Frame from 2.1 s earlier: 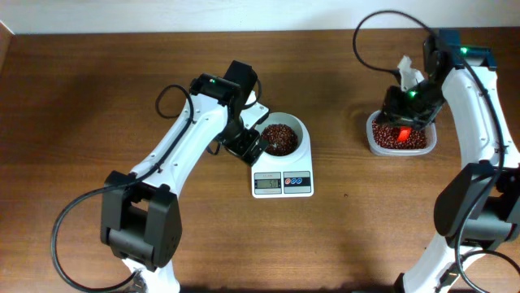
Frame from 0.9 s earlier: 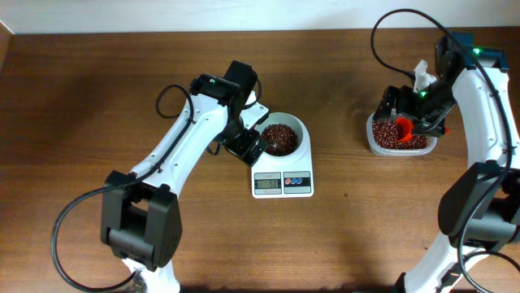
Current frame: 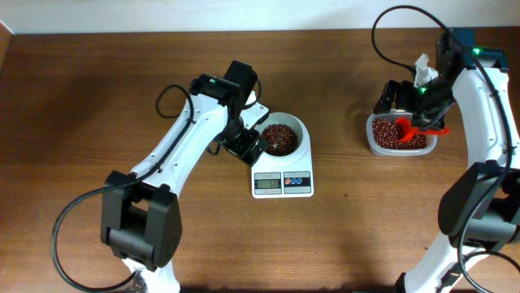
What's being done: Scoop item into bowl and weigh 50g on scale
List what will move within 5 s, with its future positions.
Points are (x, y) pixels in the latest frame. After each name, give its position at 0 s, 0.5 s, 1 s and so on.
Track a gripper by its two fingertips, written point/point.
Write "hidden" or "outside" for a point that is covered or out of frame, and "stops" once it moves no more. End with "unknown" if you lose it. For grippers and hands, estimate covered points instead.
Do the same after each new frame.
red plastic measuring scoop: (418, 129) (418, 129) (418, 129) (418, 129) (417, 129) (416, 128) (415, 125) (416, 119) (407, 115) (365, 118) (322, 121)
robot's left gripper: (226, 141)/(257, 161) (226, 142)/(257, 162) (249, 173)/(283, 196) (247, 178)/(280, 199) stops
robot's right gripper: (376, 111)/(411, 123) (376, 111)/(411, 123) (376, 110)/(410, 123) (383, 101)/(413, 113) (410, 120)/(436, 130) (409, 127)/(420, 130) (413, 130)/(414, 131) (410, 116)/(410, 116) (408, 100)/(408, 100) (302, 107)/(302, 107) (294, 119)/(295, 119)

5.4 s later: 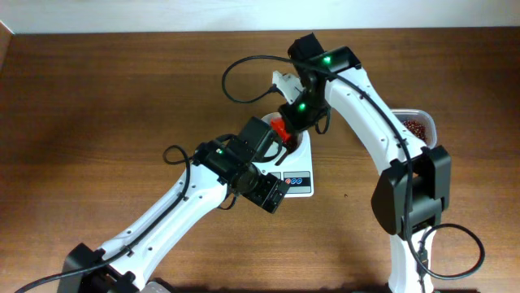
robot's right gripper: (290, 130)/(290, 129) (295, 125)/(295, 125) (289, 138)/(290, 138) (294, 129)/(294, 129) (286, 137)/(286, 137) (296, 119)/(296, 119) (292, 122)/(293, 122) (290, 124)/(290, 124) (300, 124)/(300, 124) (287, 136)/(288, 136) (280, 132)/(280, 132)

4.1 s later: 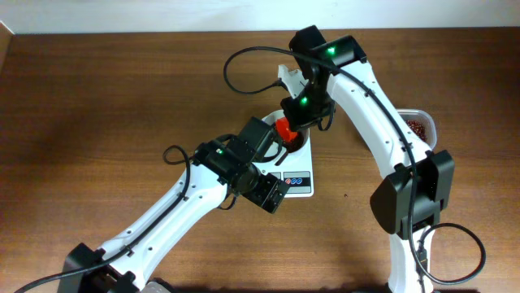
red plastic measuring scoop: (292, 123) (288, 125) (284, 126) (286, 121) (310, 108) (376, 120) (400, 124) (401, 122) (401, 121) (406, 126) (406, 126)
robot's right gripper: (293, 129)/(294, 129) (284, 138)/(284, 138) (282, 134)/(283, 134) (278, 134)/(279, 134) (297, 110)/(297, 110) (402, 102)/(403, 102) (389, 122)/(416, 133) (408, 103)/(447, 111) (400, 89)/(400, 89) (394, 94)/(431, 97) (394, 94)/(431, 97)

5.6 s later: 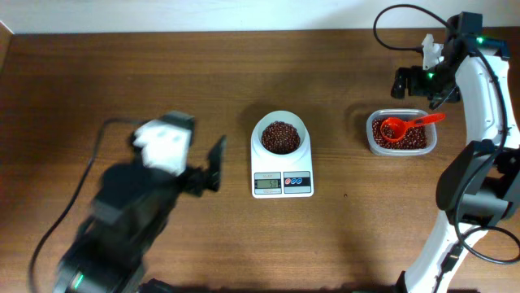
robot's left gripper: (177, 124)/(227, 140) (175, 164)/(220, 180) (168, 176)/(210, 185) stops
robot's right gripper: (394, 94)/(431, 97) (394, 94)/(430, 97) (394, 94)/(430, 97) (393, 94)/(430, 97) (414, 60)/(475, 50) (379, 139)/(423, 132) (359, 182)/(396, 175) (365, 183)/(408, 173) (374, 178)/(419, 173) stops

